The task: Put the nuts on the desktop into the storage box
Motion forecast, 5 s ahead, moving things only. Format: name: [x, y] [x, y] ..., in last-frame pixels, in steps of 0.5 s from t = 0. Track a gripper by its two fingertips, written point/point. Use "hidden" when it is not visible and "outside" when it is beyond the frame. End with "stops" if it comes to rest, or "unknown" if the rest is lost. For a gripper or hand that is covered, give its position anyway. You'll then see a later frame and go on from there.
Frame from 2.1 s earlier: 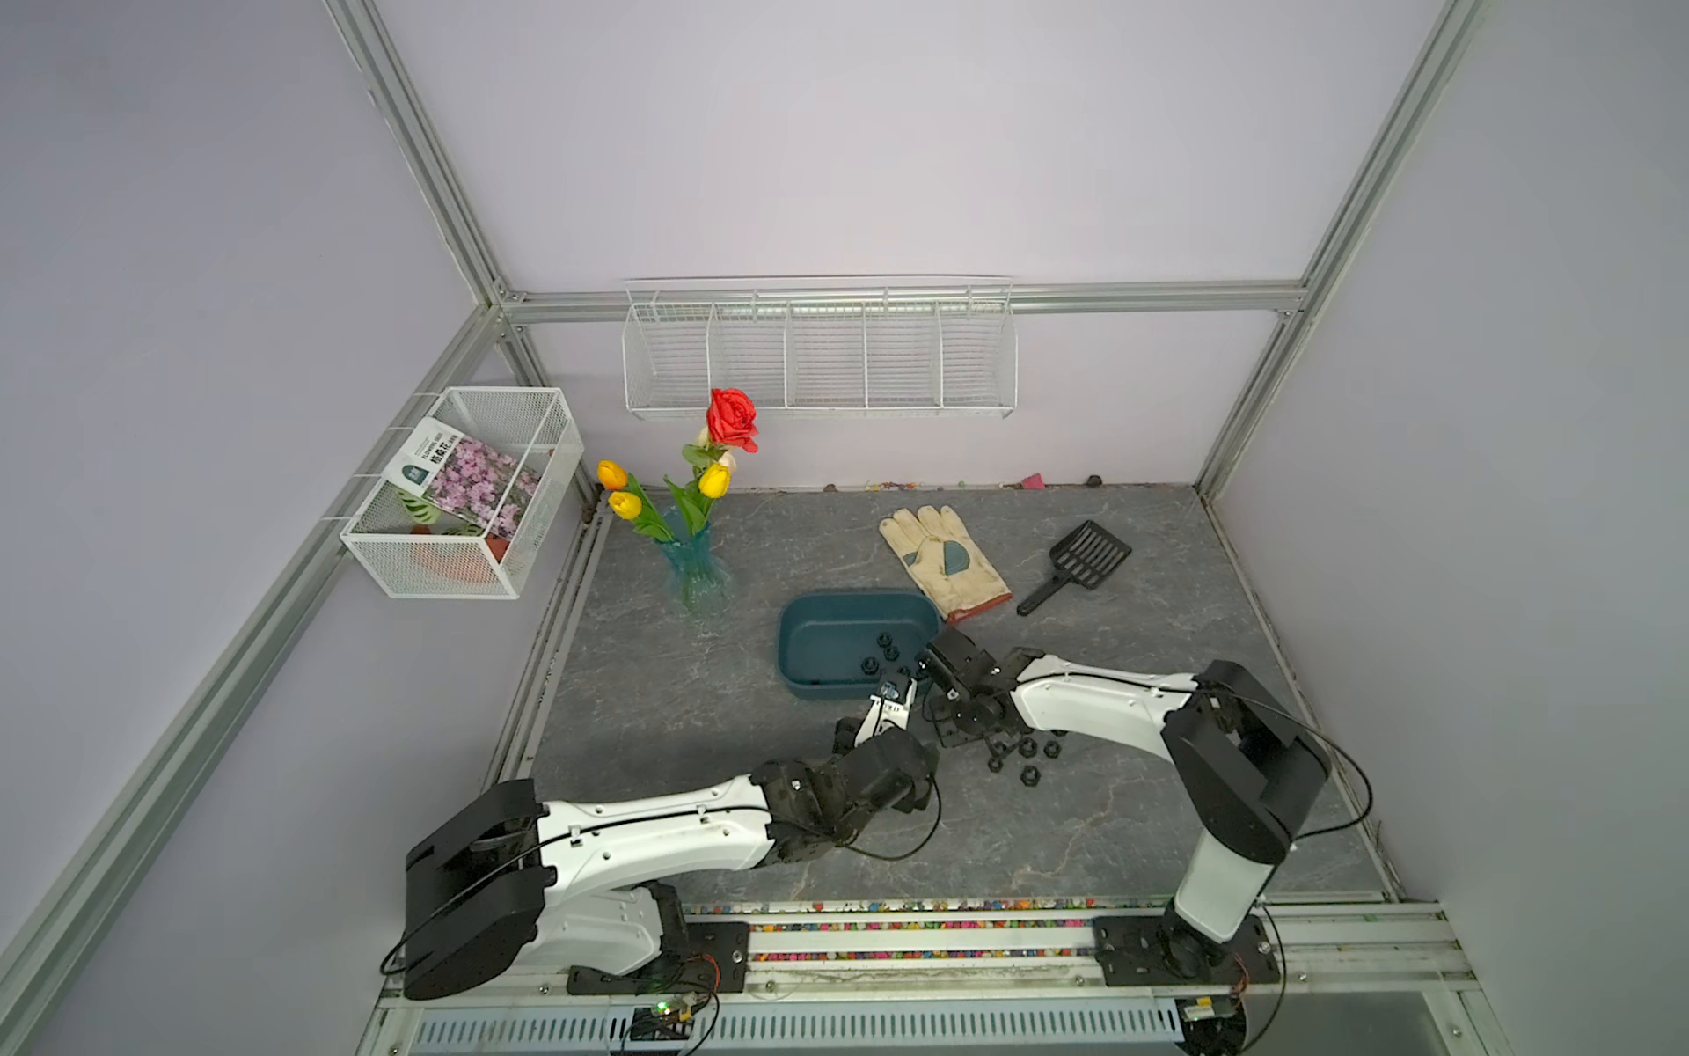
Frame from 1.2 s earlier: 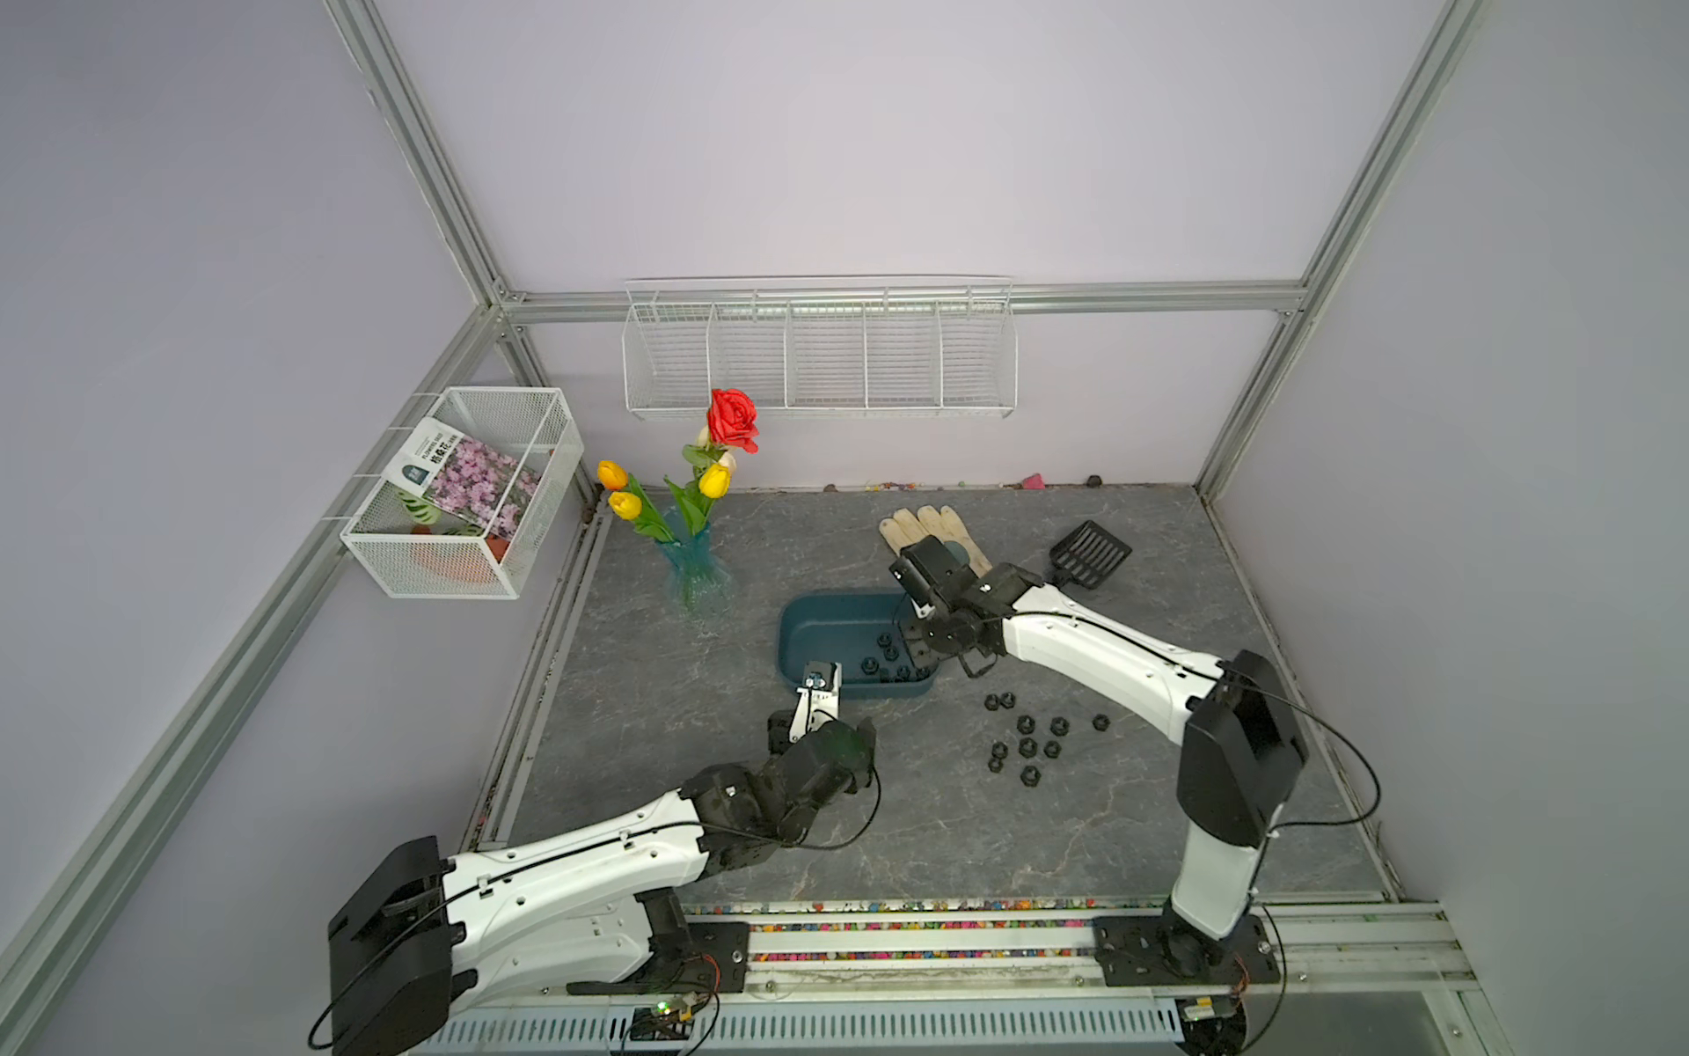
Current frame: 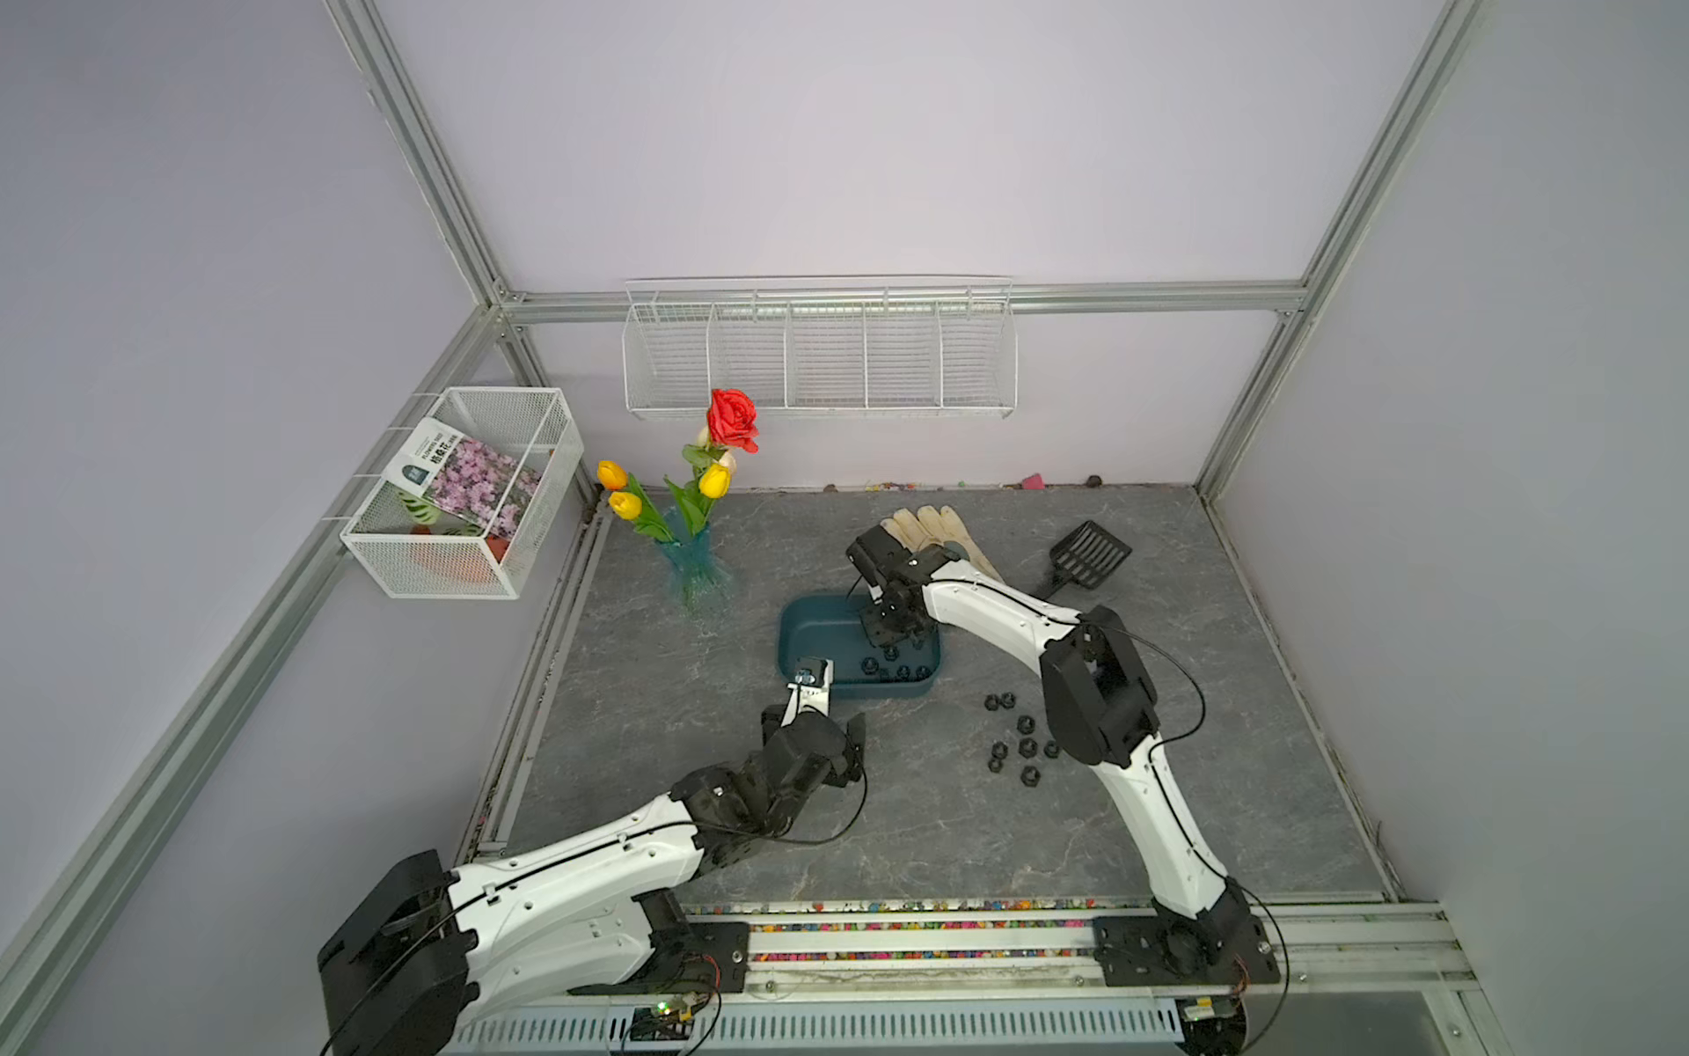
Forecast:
left gripper: [771, 710]/[860, 715] [776, 708]/[868, 715] [800, 694]/[889, 708] [860, 702]/[942, 739] [902, 716]/[981, 759] [914, 720]/[993, 765] [912, 715]/[992, 759] [901, 708]/[983, 750] [891, 701]/[975, 740] [834, 681]/[924, 705] [805, 689]/[897, 702]
right gripper: [881, 639]/[897, 628] [881, 639]/[900, 626] [892, 647]/[908, 634] [1016, 678]/[1024, 657] [1076, 722]/[1081, 701] [1089, 730]/[1095, 711] [1087, 721]/[1092, 705] [1072, 701]/[1077, 685] [1058, 681]/[1063, 665] [955, 634]/[961, 618] [881, 636]/[892, 626]

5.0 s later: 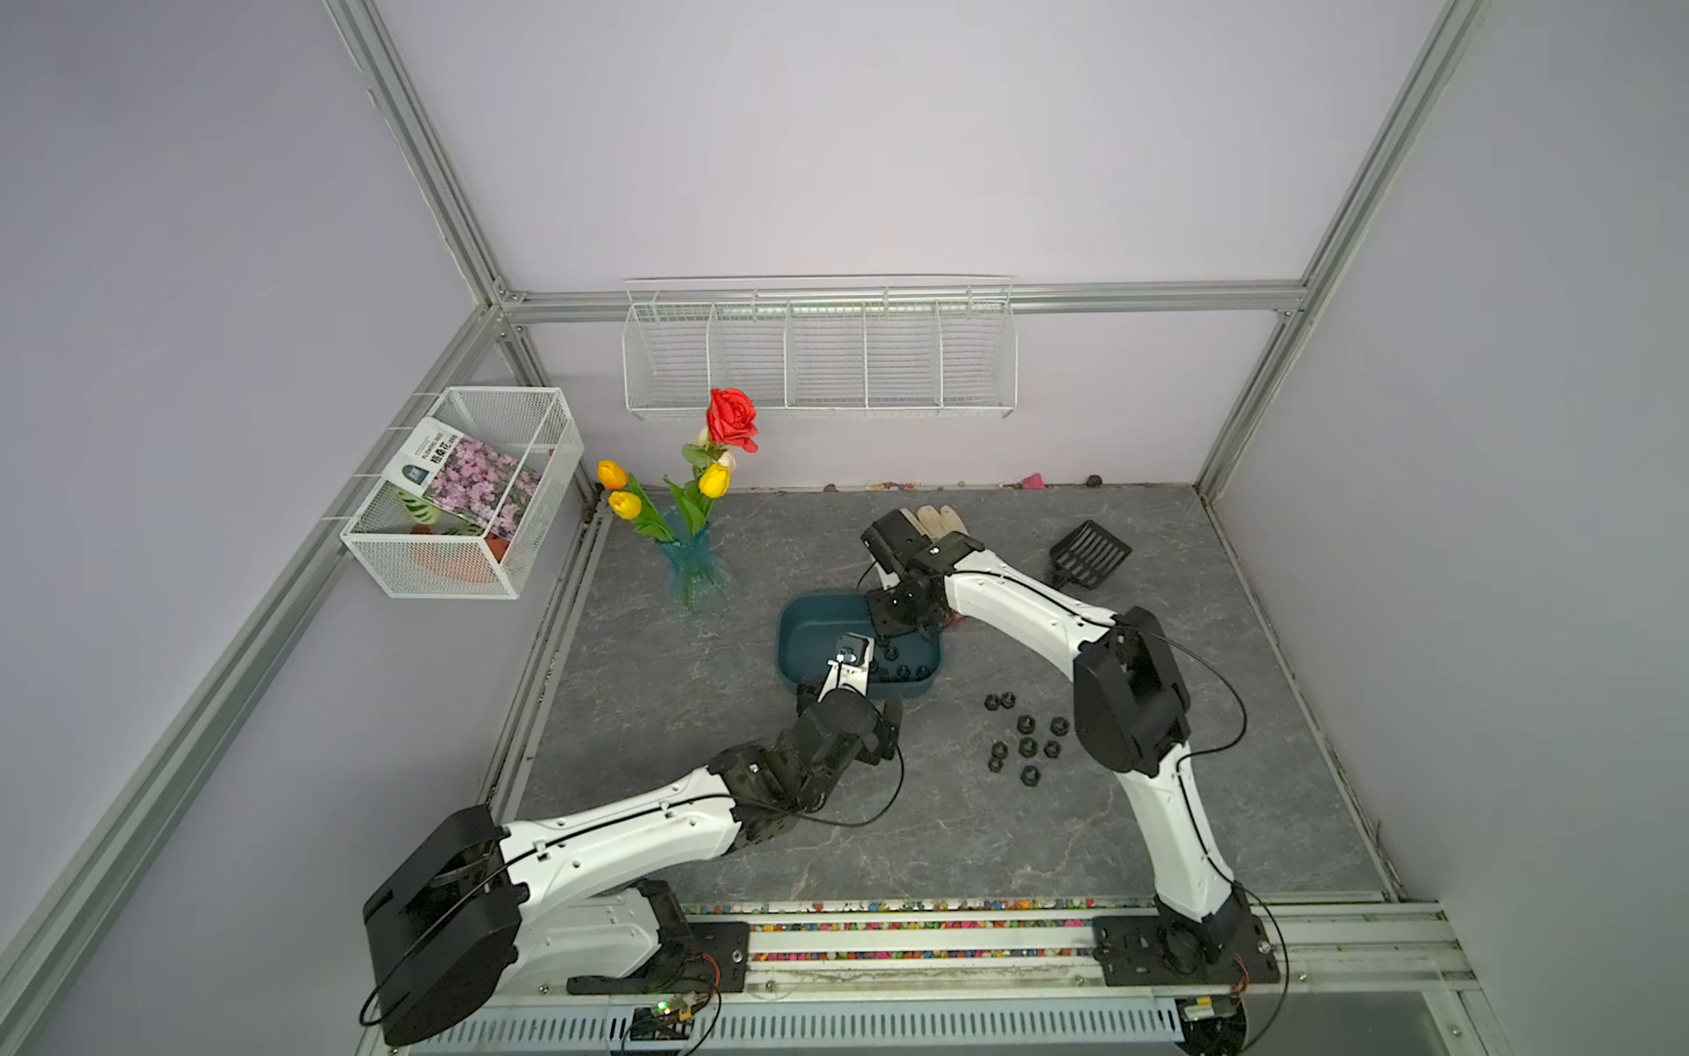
left gripper: [805, 689]/[897, 702] [794, 686]/[887, 700] [798, 687]/[888, 700] [806, 690]/[898, 705] [841, 697]/[929, 723] [881, 708]/[966, 745] [893, 708]/[979, 748] [903, 708]/[990, 750] [898, 706]/[985, 747] [867, 700]/[955, 732] [810, 692]/[900, 708]
right gripper: [881, 636]/[892, 626] [868, 647]/[881, 636] [868, 650]/[886, 637] [894, 658]/[908, 642] [983, 682]/[991, 661] [1053, 720]/[1058, 699] [1051, 729]/[1057, 708] [1049, 736]/[1055, 716] [1040, 730]/[1045, 714] [1005, 700]/[1010, 685] [934, 639]/[942, 626]

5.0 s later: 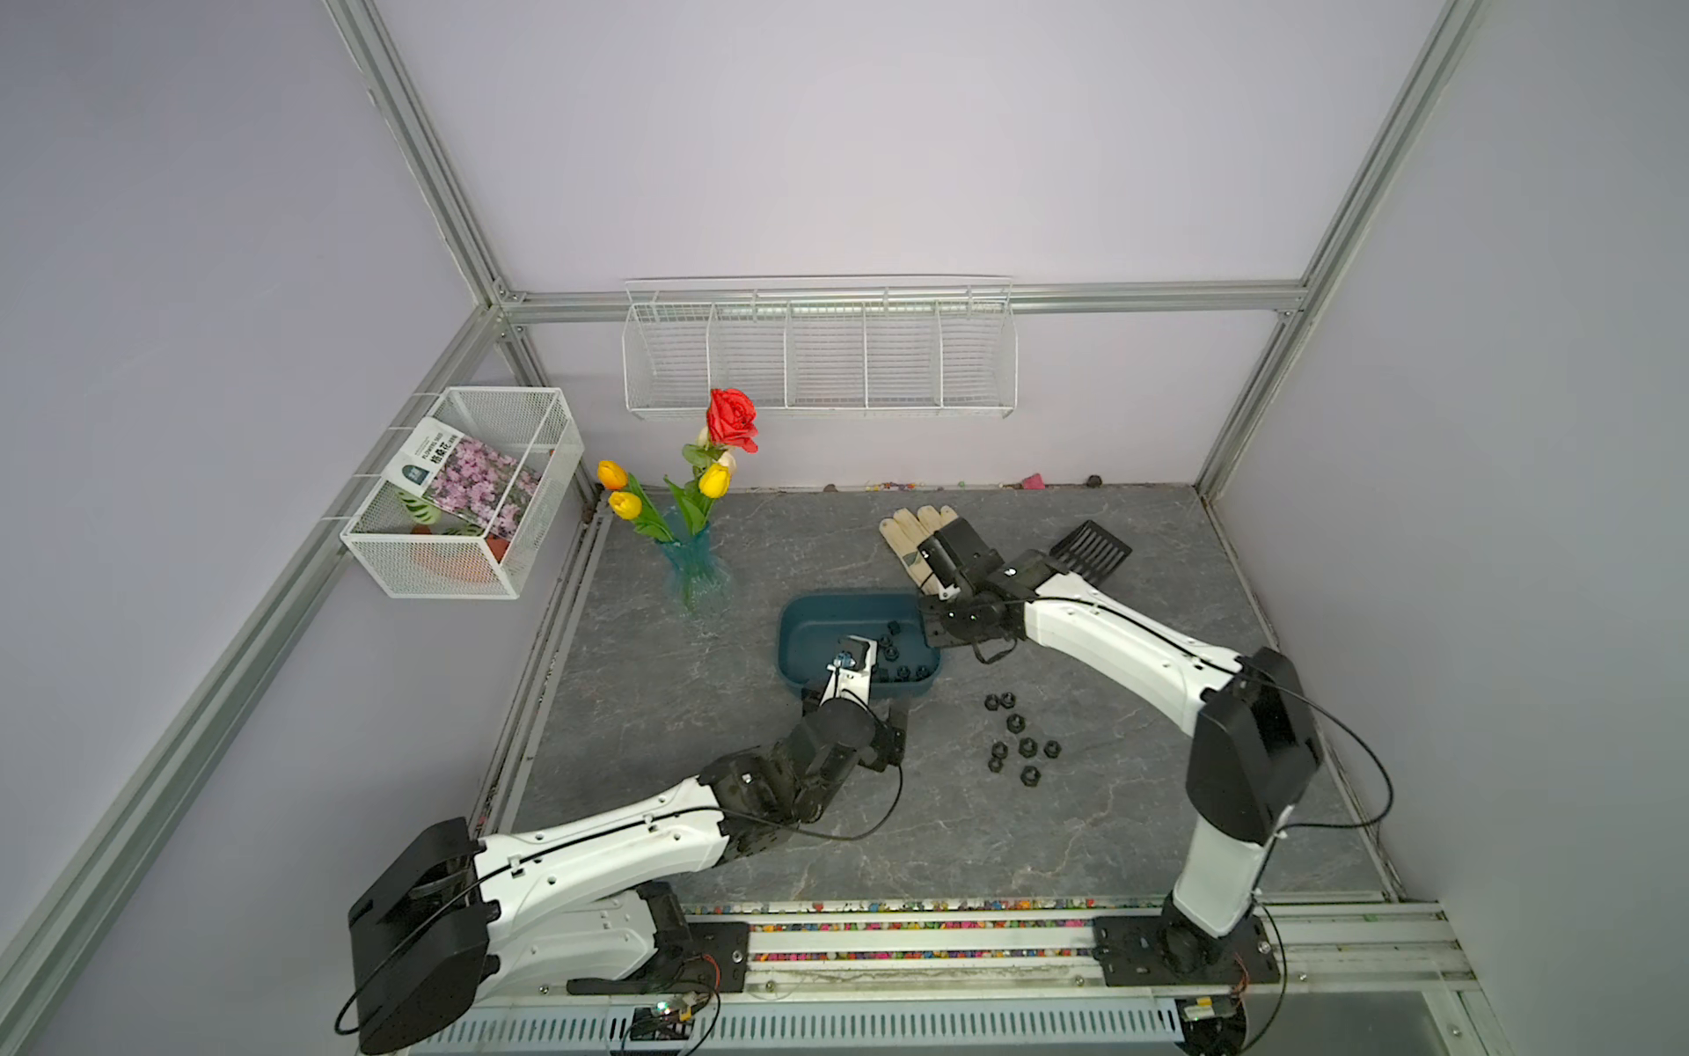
left gripper: [810, 692]/[900, 708] [789, 692]/[884, 700] [791, 692]/[884, 701] [792, 692]/[884, 702] [799, 690]/[890, 703] [837, 678]/[922, 707] [897, 682]/[972, 723] [940, 711]/[1005, 761] [937, 732]/[1003, 784] stops
right gripper: [934, 639]/[942, 626] [868, 642]/[881, 631] [862, 647]/[876, 637] [857, 652]/[871, 641] [868, 650]/[885, 636] [948, 665]/[957, 645] [1054, 762]/[1058, 740] [1070, 794]/[1073, 770] [1052, 770]/[1056, 747] [1045, 757]/[1050, 737] [1042, 748]/[1048, 732]

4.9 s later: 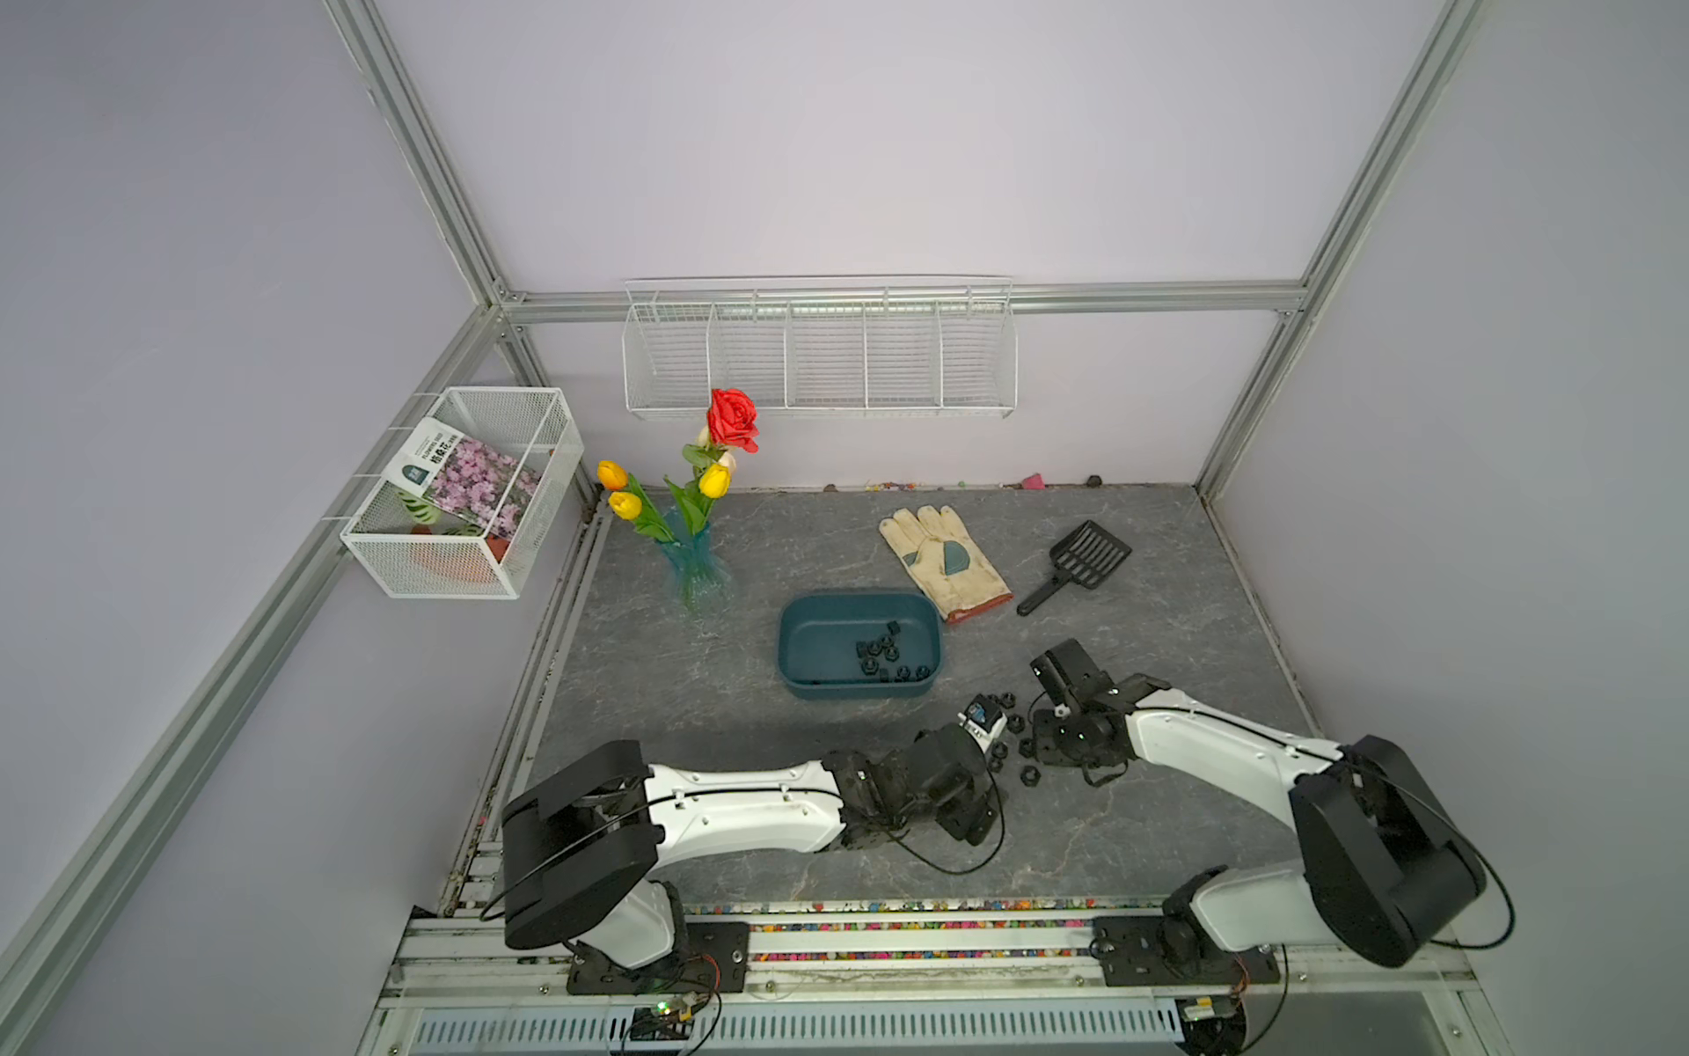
black hex nut: [1048, 744] hidden hidden hidden [860, 634] stops
left gripper: [929, 734]/[998, 792] [908, 726]/[987, 776] [836, 694]/[924, 721] [790, 683]/[883, 701] [784, 682]/[876, 696] [781, 682]/[874, 695] [784, 682]/[875, 697] [809, 674]/[892, 700] [885, 667]/[947, 702] [961, 689]/[1002, 721] [981, 701]/[1009, 728]
right gripper: [1045, 752]/[1050, 737] [1032, 729]/[1037, 713] [955, 658]/[962, 643] [879, 632]/[889, 619] [864, 637]/[874, 626] [854, 639]/[871, 628] [857, 638]/[875, 625] [895, 647]/[907, 631] [991, 702]/[996, 682] [1049, 778]/[1051, 761] [1058, 801]/[1061, 785]

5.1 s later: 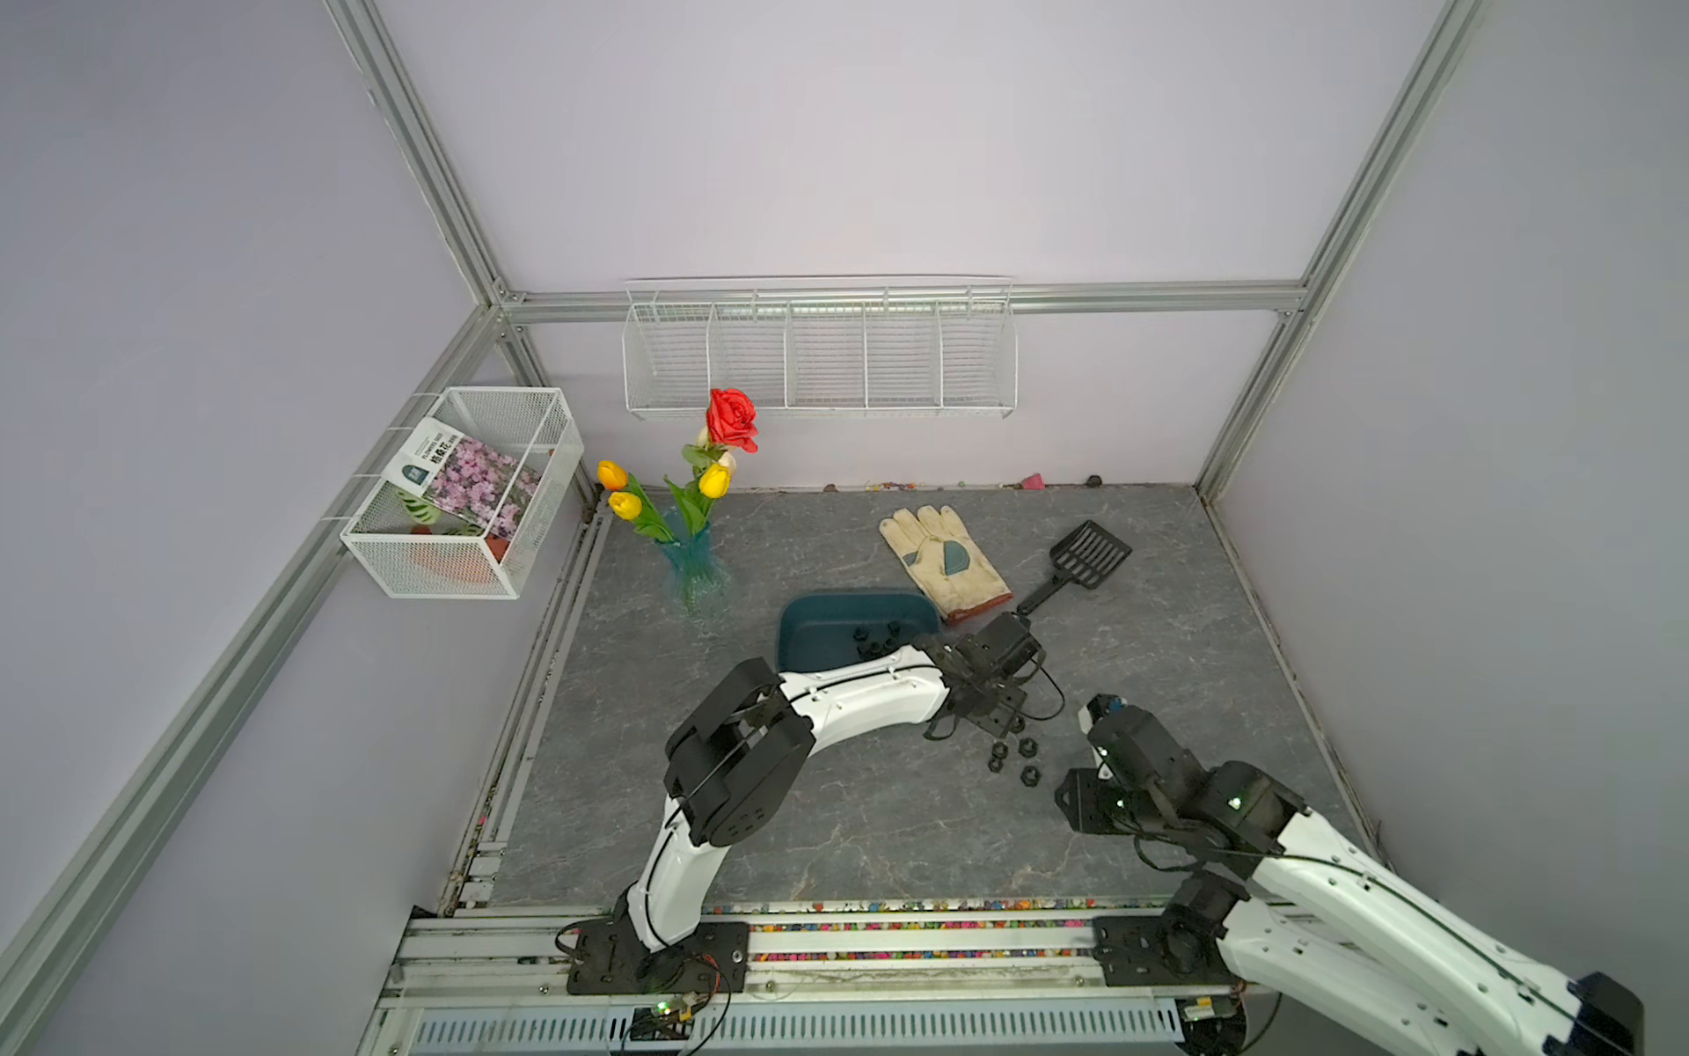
left gripper: [982, 702]/[1008, 729] [982, 700]/[1005, 723] [984, 702]/[1003, 726] [988, 699]/[1002, 716] [990, 697]/[1000, 710] [987, 697]/[998, 710] [938, 671]/[949, 682] [888, 645]/[901, 653] [858, 637]/[874, 642] stops
right gripper: [1058, 803]/[1061, 787] [1056, 800]/[1058, 784] [1053, 800]/[1056, 784] [1053, 800]/[1056, 784] [1053, 800]/[1056, 784] [1050, 800]/[1053, 784] [1018, 778]/[1021, 762] [986, 755]/[989, 740] [951, 743]/[954, 727] [926, 731]/[932, 715] [921, 731]/[926, 715]

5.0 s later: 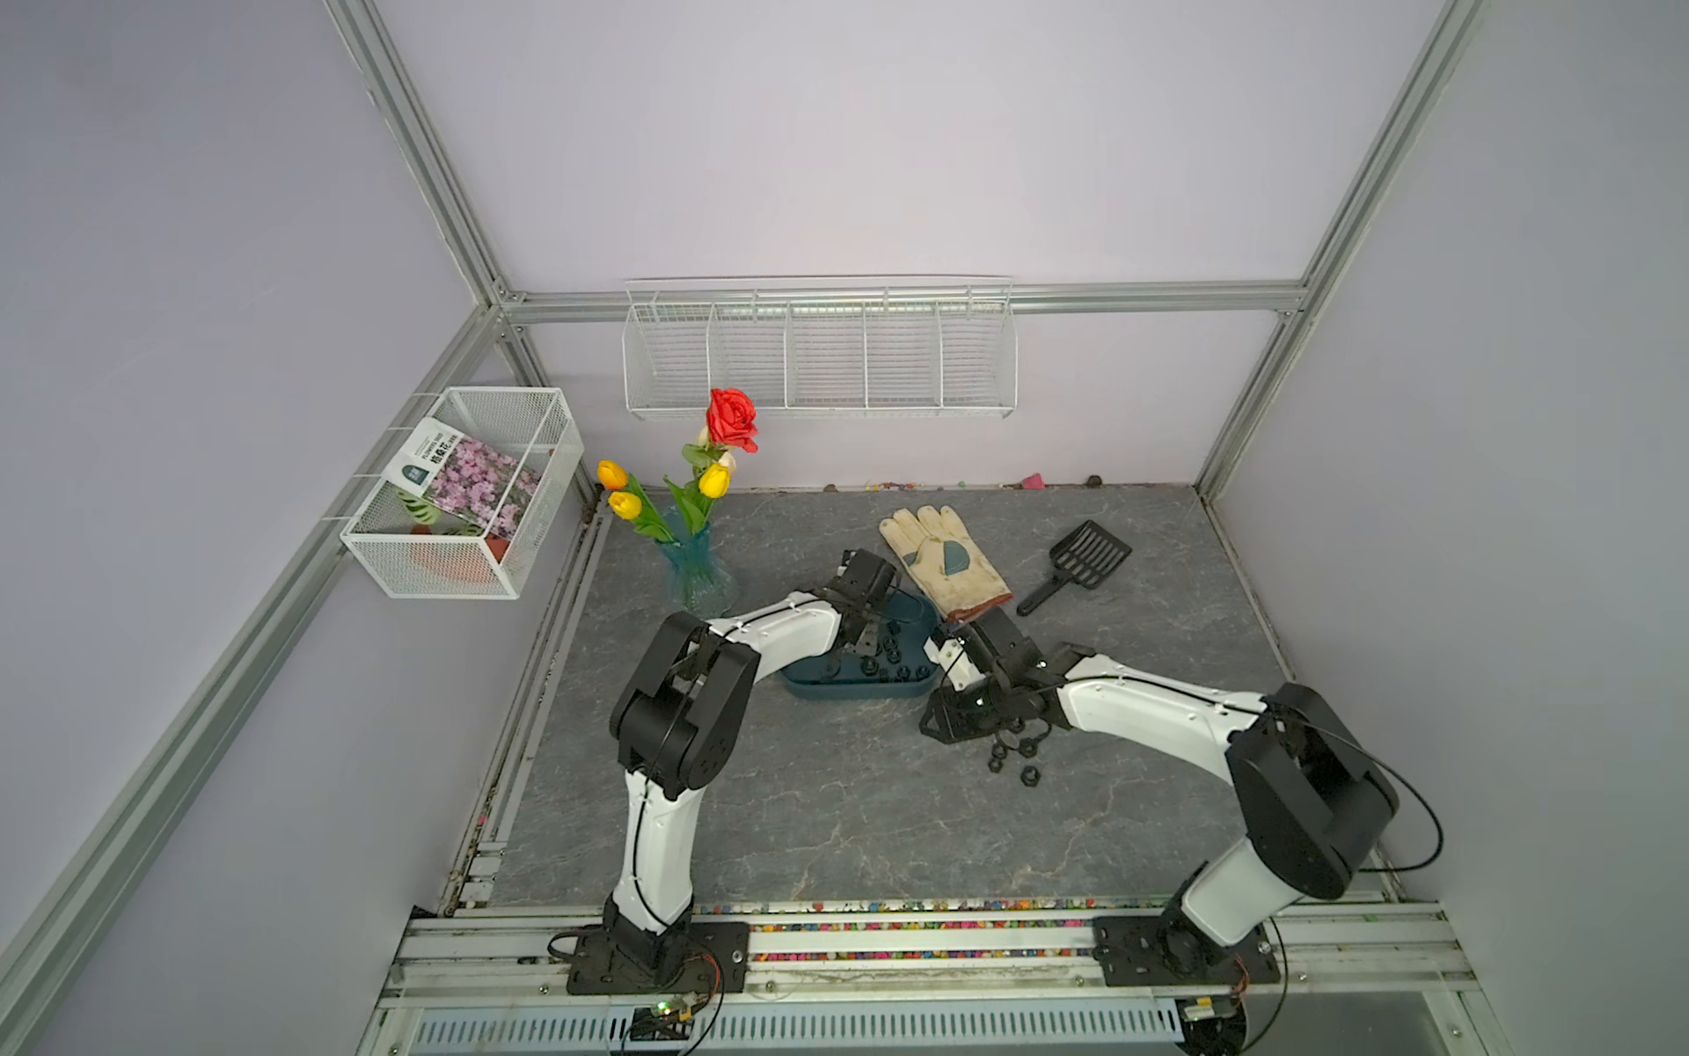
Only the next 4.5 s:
left gripper: [847, 636]/[868, 644] [844, 636]/[868, 644] [866, 626]/[887, 636] [960, 669]/[979, 682] [1000, 700]/[1019, 714] [1001, 701]/[1018, 716] [1003, 696]/[1017, 709] [1006, 689]/[1019, 701] [1008, 682]/[1021, 693] [948, 678]/[960, 687]
right gripper: [921, 731]/[926, 715] [921, 731]/[926, 715] [958, 715]/[963, 700] [1030, 748]/[1035, 732] [1060, 761]/[1065, 745] [1055, 763]/[1060, 747] [1052, 763]/[1058, 747] [1049, 762]/[1054, 746] [1046, 761]/[1051, 745] [1017, 742]/[1023, 726]

